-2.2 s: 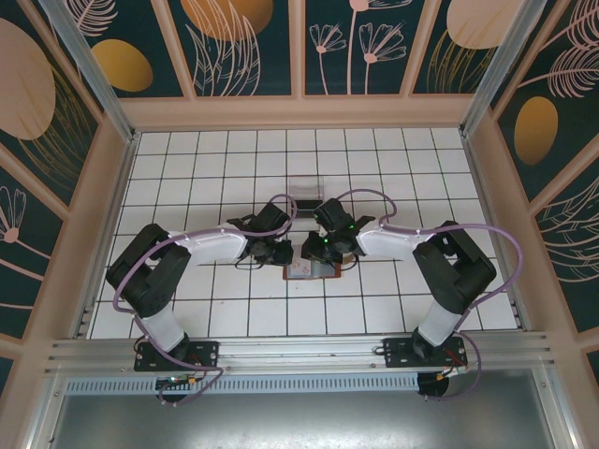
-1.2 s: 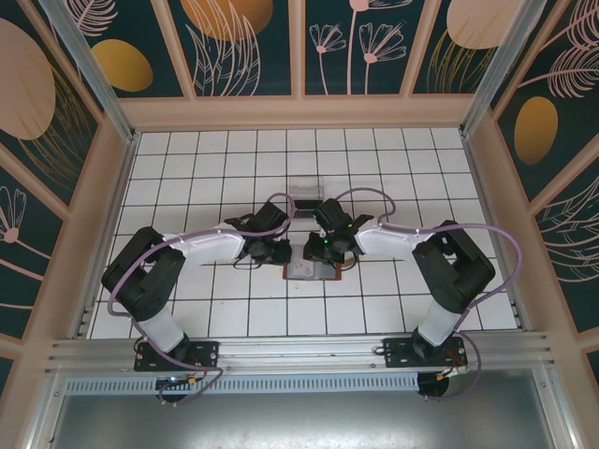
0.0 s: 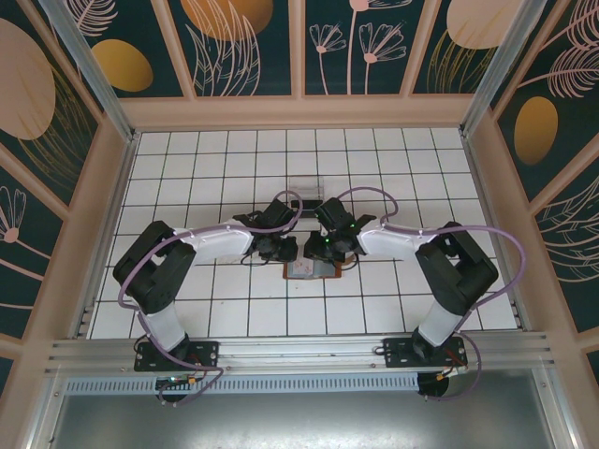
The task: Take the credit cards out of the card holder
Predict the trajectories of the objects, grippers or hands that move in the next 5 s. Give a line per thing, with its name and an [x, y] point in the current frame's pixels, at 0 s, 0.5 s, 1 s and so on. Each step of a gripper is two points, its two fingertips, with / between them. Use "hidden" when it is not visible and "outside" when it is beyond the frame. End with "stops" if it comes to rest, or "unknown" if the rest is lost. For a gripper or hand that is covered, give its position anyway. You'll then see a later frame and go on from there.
white card with pink pattern: [303, 260] [303, 260] [303, 261] [303, 261] [302, 261] [306, 261] [315, 260] [322, 259] [326, 246] [330, 228] [328, 216]
robot's left gripper: [288, 255]/[292, 256] [288, 255]/[293, 255] [289, 255]/[293, 256] [289, 255]/[293, 256] [289, 256]/[293, 256] [289, 255]/[293, 256] [288, 255]/[293, 256] [285, 256]/[290, 256] [282, 247]/[288, 247] [277, 254]/[282, 254] [276, 262]/[280, 262]
robot's right gripper: [308, 255]/[314, 256] [309, 256]/[315, 257] [309, 258]/[315, 259] [309, 258]/[313, 259] [309, 258]/[310, 259] [314, 258]/[314, 258] [324, 256]/[324, 256] [330, 258]/[330, 258] [336, 242]/[336, 242] [338, 233]/[338, 232] [337, 224]/[337, 224]

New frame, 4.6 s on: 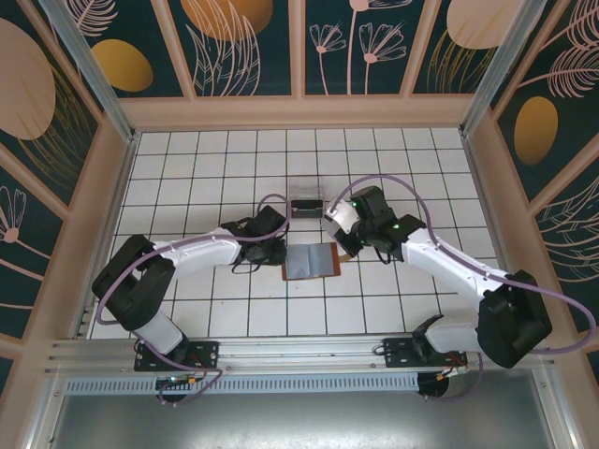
white card with pink pattern: [331, 224] [328, 214] [319, 204] [307, 188] [305, 187] [303, 189] [304, 192] stops
robot's left gripper: [276, 256]/[281, 256] [276, 262]/[280, 262] [274, 261]/[280, 261] [262, 258]/[268, 258] [253, 261]/[260, 261] [252, 262]/[259, 261] stops
robot's right gripper: [338, 234]/[339, 233] [336, 221]/[336, 221] [327, 210]/[327, 210] [314, 193]/[314, 193] [308, 186]/[308, 185] [309, 195]/[309, 195] [307, 196]/[307, 193] [308, 186]/[308, 180] [307, 179]/[308, 173] [306, 181]/[306, 176] [306, 185]/[306, 179]

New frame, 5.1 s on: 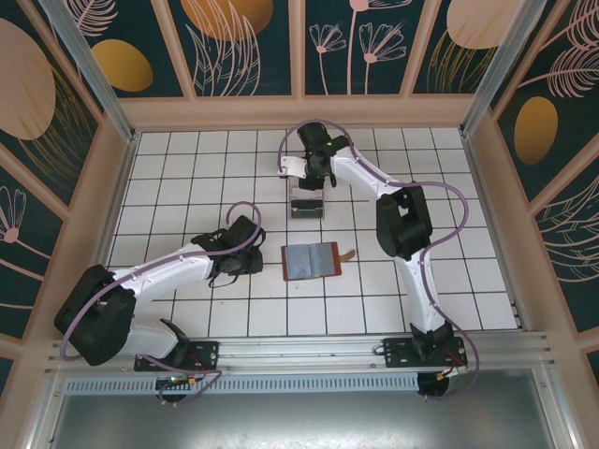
robot's left gripper: [249, 263]/[257, 262] [255, 263]/[262, 262] [268, 256]/[275, 256] [270, 256]/[276, 256] [270, 255]/[276, 255] [278, 250]/[283, 250] [283, 249]/[287, 249] [274, 247]/[279, 247] [261, 247]/[266, 247] stops
robot's right gripper: [304, 184]/[305, 178] [304, 178]/[307, 173] [311, 195]/[318, 191] [316, 210]/[322, 209] [317, 215]/[323, 214] [314, 220]/[318, 220] [305, 232]/[310, 232] [299, 252]/[304, 252] [287, 261]/[292, 262] [287, 260]/[296, 261] [296, 257]/[310, 257]

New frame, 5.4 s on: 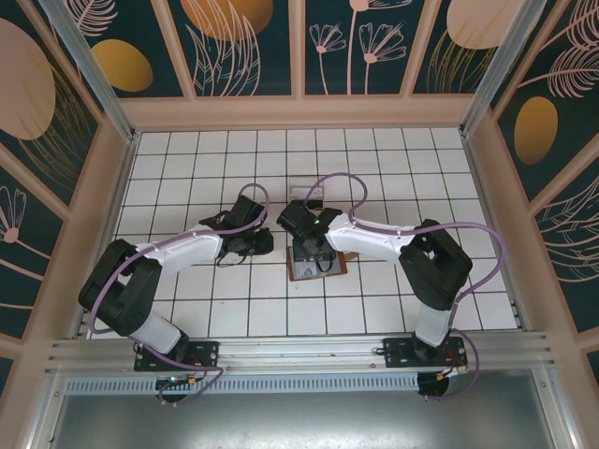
robot's left gripper: [265, 245]/[270, 245] [267, 245]/[271, 245] [268, 243]/[273, 243] [280, 246]/[284, 246] [284, 254]/[289, 254] [282, 258]/[286, 259] stops
robot's right gripper: [304, 253]/[322, 252] [324, 259]/[344, 258] [329, 261]/[346, 263] [325, 263]/[338, 264] [316, 251]/[330, 252] [294, 251]/[307, 253] [294, 255]/[305, 257] [295, 255]/[306, 257] [298, 255]/[307, 256] stops

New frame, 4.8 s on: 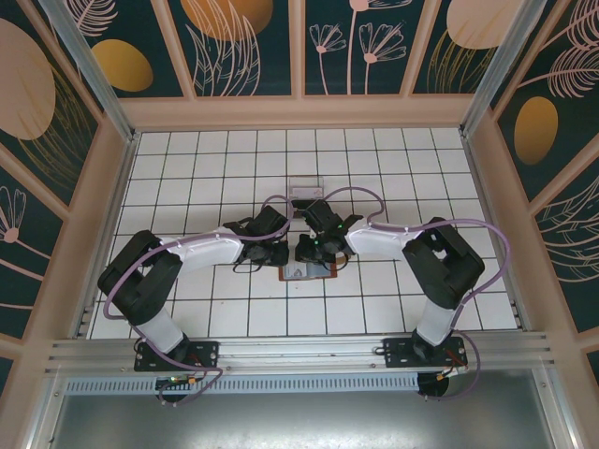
white card with grey pattern: [297, 262] [298, 262] [299, 262] [299, 262] [299, 262] [299, 262] [301, 262] [302, 262] [308, 262] [317, 257] [324, 238]
robot's right gripper: [299, 258]/[304, 259] [301, 258]/[307, 259] [301, 256]/[308, 257] [301, 255]/[307, 257] [302, 259]/[310, 260] [302, 259]/[307, 261] [303, 260]/[304, 261] [306, 260]/[306, 260] [316, 261]/[316, 261] [324, 256]/[324, 256] [328, 236]/[328, 236]

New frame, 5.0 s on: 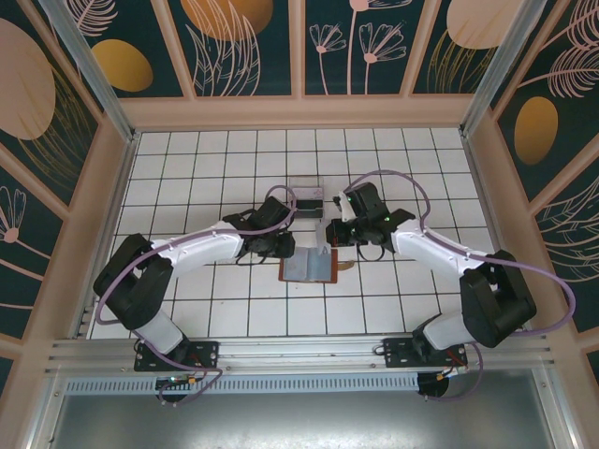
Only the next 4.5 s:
white card with grey pattern: [324, 238] [321, 219] [316, 202] [309, 180] [306, 176] [305, 179] [305, 181] [306, 178] [306, 177] [307, 181]
robot's left gripper: [285, 249]/[290, 249] [281, 245]/[288, 246] [264, 249]/[271, 249] stops
robot's right gripper: [328, 236]/[328, 236] [326, 224]/[326, 224] [325, 209]/[325, 208] [315, 181]/[315, 180] [313, 177]/[313, 177] [312, 181]/[312, 181] [311, 187]/[311, 182] [310, 173]/[311, 166] stops

